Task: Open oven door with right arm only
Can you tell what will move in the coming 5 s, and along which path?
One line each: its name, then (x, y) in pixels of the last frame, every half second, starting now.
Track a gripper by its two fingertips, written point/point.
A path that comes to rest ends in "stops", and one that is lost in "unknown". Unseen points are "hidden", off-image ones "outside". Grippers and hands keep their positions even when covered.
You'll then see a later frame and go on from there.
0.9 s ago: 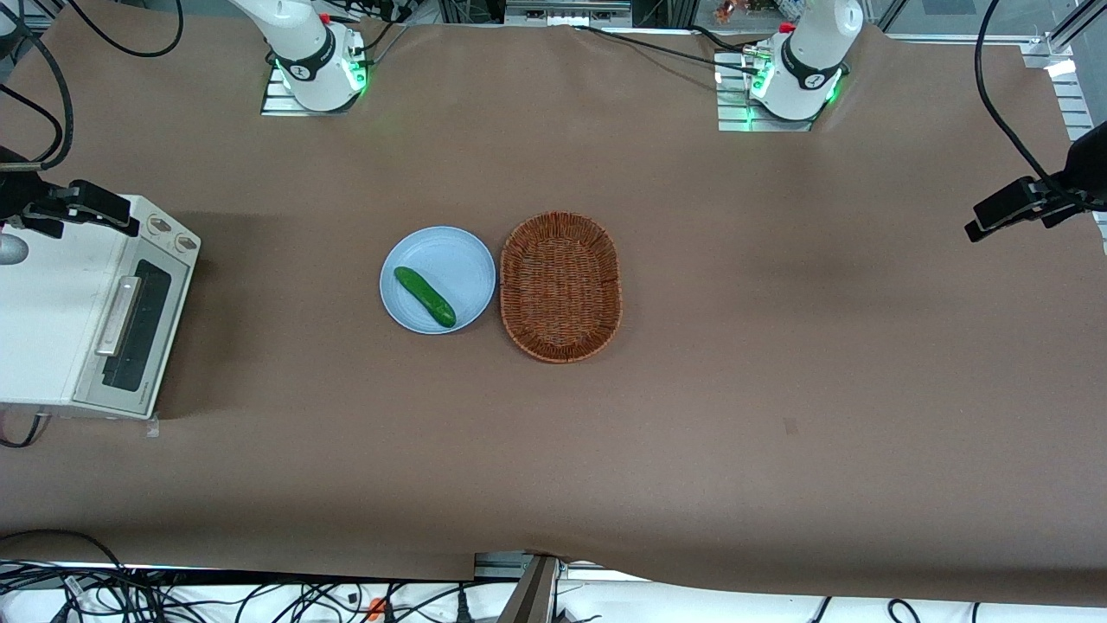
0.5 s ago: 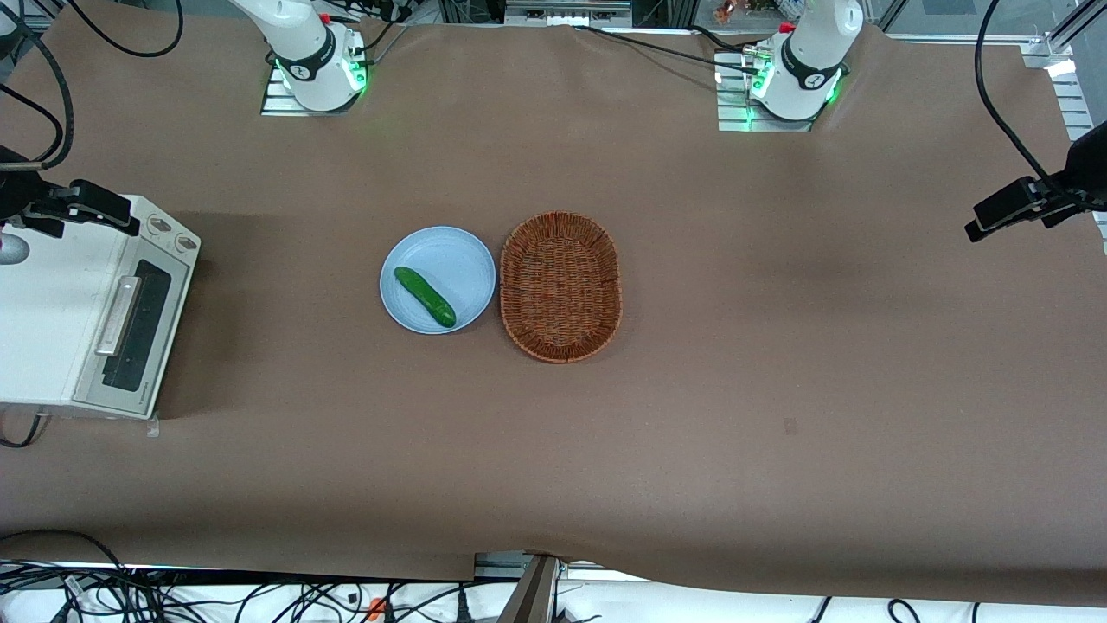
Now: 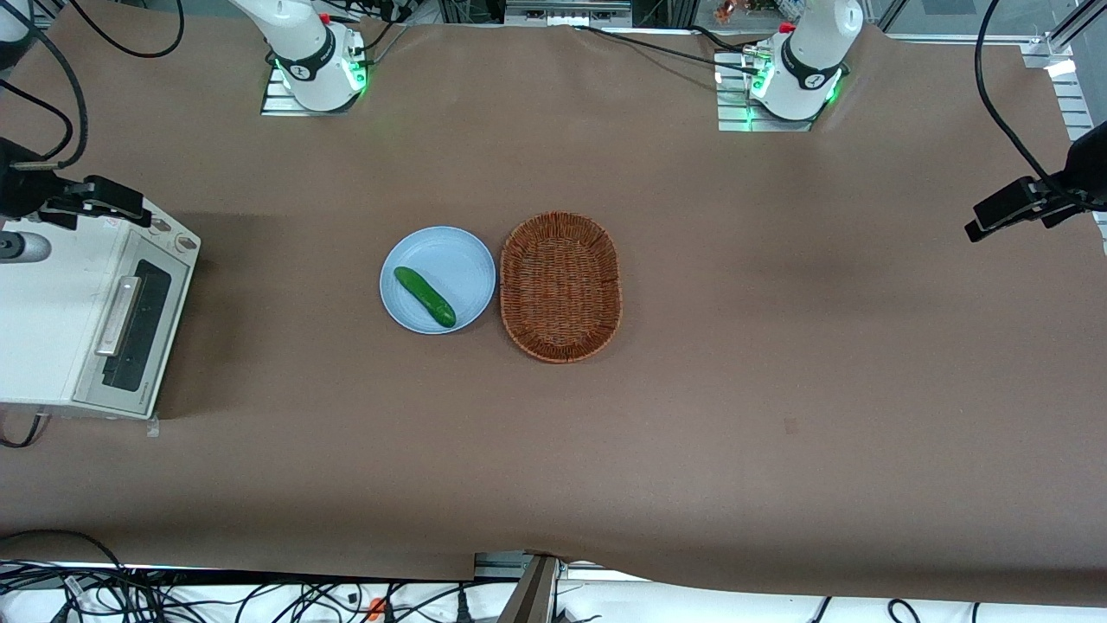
gripper: (78, 224)/(145, 221) (128, 239)/(188, 236) (171, 263)/(194, 262) (178, 295)/(179, 295) (150, 297)/(151, 297) (118, 296)/(119, 295) (107, 297)/(108, 297) (115, 301)/(115, 301) (116, 302)/(117, 302) (128, 304)/(128, 303) (145, 308)/(146, 308)

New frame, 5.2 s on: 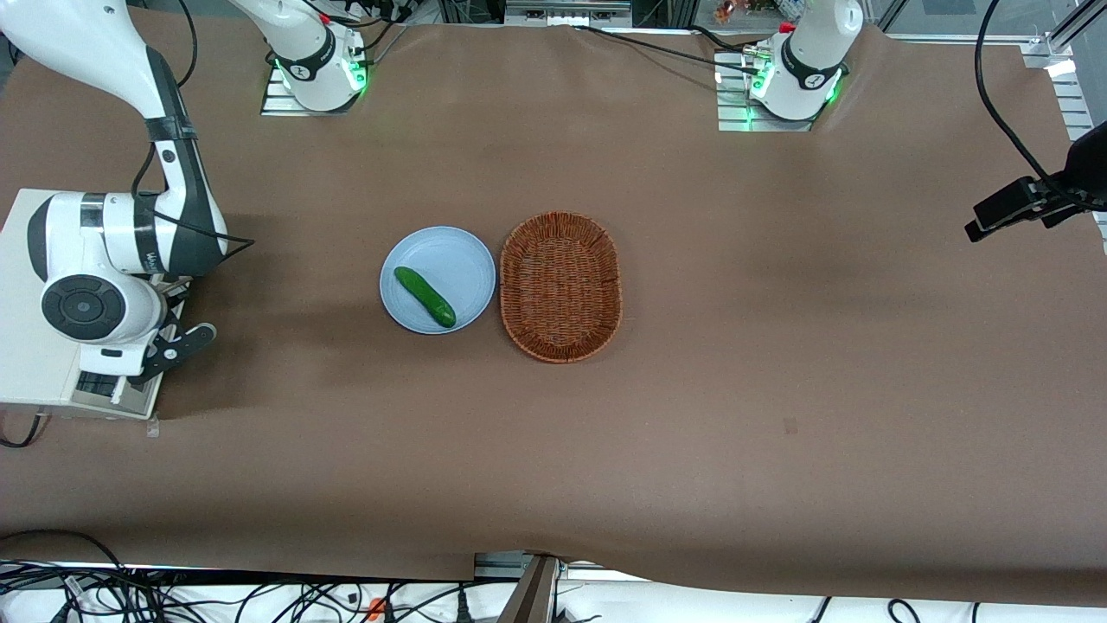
toaster oven door: (154, 329) (177, 332) (198, 337) (209, 342) stops
gripper: (157, 311)/(158, 311) (194, 320)/(194, 320) (243, 336)/(244, 336) (261, 343)/(261, 343) (266, 331)/(266, 331) (281, 328)/(281, 328) (238, 334)/(253, 331) (175, 332)/(225, 315) (143, 323)/(197, 306) (92, 276)/(155, 262) (65, 235)/(131, 231)

